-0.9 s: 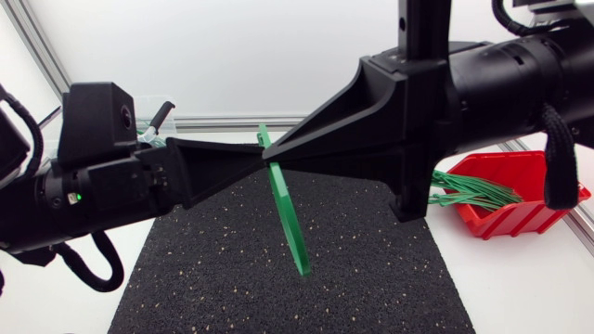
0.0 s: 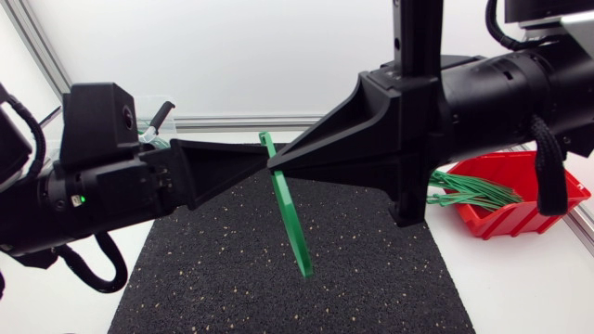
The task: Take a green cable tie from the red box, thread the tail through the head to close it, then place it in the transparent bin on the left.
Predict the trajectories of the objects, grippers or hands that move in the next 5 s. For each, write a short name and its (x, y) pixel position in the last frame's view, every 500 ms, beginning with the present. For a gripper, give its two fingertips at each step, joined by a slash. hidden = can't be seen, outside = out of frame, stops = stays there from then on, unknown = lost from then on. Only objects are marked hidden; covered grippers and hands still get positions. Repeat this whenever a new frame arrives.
green cable tie: (288, 206) (286, 204) (286, 206) (281, 205) (293, 224) (291, 234) (282, 232) (273, 229) (271, 222) (275, 239) (278, 245)
robot's left gripper: (278, 155)/(278, 155) (278, 155)/(278, 155) (279, 156)/(279, 156) (275, 155)/(276, 155) (293, 181)/(293, 181) (281, 184)/(282, 184) (275, 180)/(276, 180) (275, 187)/(275, 187) (266, 172)/(266, 172) (274, 204)/(275, 204) (280, 204)/(280, 205)
robot's right gripper: (262, 167)/(262, 167) (260, 167)/(260, 167) (260, 173)/(260, 173) (259, 170)/(259, 170) (267, 161)/(267, 161) (264, 167)/(264, 167) (258, 173)/(258, 173) (260, 164)/(262, 170) (265, 140)/(275, 171) (281, 127)/(291, 157) (272, 160)/(282, 182)

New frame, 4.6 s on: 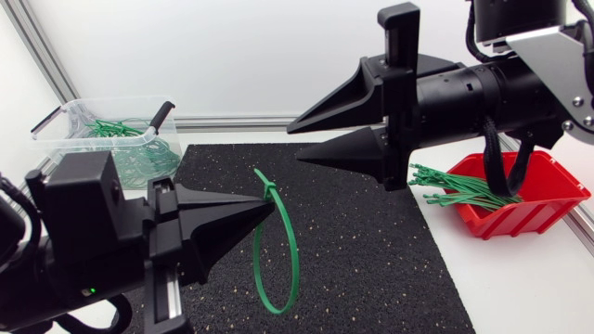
green cable tie: (276, 244) (279, 246) (281, 248) (282, 250) (285, 252) (281, 241) (197, 156) (96, 70) (92, 102) (106, 135) (106, 135)
robot's left gripper: (275, 207)/(275, 207) (282, 208)/(282, 208) (287, 217)/(288, 218) (286, 224)/(286, 224) (287, 229)/(287, 230) (288, 236)/(289, 237) (204, 151)/(205, 152) (73, 48)/(74, 48) (76, 116)/(96, 114) (34, 90)/(85, 86) (37, 131)/(92, 125)
robot's right gripper: (282, 129)/(291, 157) (274, 160)/(282, 182) (274, 186)/(280, 200) (268, 200)/(272, 209) (267, 205)/(267, 206) (262, 197)/(265, 200) (282, 195)/(311, 202) (294, 185)/(328, 188) (304, 193)/(338, 194) (364, 150)/(397, 154) (421, 170)/(462, 167)

